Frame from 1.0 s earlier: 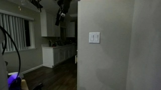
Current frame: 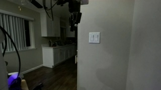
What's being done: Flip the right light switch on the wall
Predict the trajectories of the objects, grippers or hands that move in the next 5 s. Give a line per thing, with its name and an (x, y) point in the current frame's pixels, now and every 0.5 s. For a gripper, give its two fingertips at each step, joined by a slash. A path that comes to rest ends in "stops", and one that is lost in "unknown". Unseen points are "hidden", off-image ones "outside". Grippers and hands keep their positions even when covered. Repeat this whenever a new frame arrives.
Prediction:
black robot gripper: (72, 31)/(76, 26) (88, 37)/(89, 37) (92, 37)/(93, 37) (94, 38)/(94, 38) (95, 38)/(95, 38) (94, 37)/(95, 37) (95, 37)/(96, 36) (95, 38)/(96, 37) (95, 41)/(96, 40) (95, 42)/(95, 41) (96, 43)/(94, 42)

